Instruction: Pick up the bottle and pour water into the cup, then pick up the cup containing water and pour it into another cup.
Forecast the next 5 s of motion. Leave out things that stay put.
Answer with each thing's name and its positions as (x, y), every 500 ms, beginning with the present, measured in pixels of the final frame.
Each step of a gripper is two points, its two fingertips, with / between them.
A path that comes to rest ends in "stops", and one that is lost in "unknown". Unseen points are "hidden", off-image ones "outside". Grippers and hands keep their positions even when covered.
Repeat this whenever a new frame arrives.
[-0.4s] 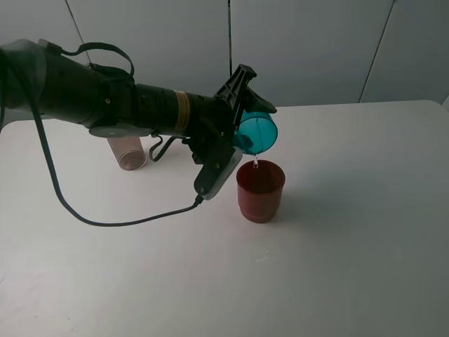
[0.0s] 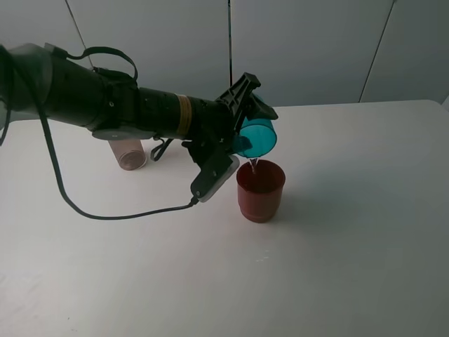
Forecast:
teal translucent cup: (256, 132) (258, 130) (259, 129) (257, 117) (211, 91) (201, 124) (206, 133) (206, 135) stops
black robot gripper: (251, 145)/(277, 117) (253, 146)/(280, 117) (256, 146)/(282, 117) (262, 136)/(271, 94) (230, 102)/(213, 86) (220, 128)/(203, 113) (224, 135)/(208, 120) (225, 138)/(208, 122) (224, 139)/(207, 122) outside outside

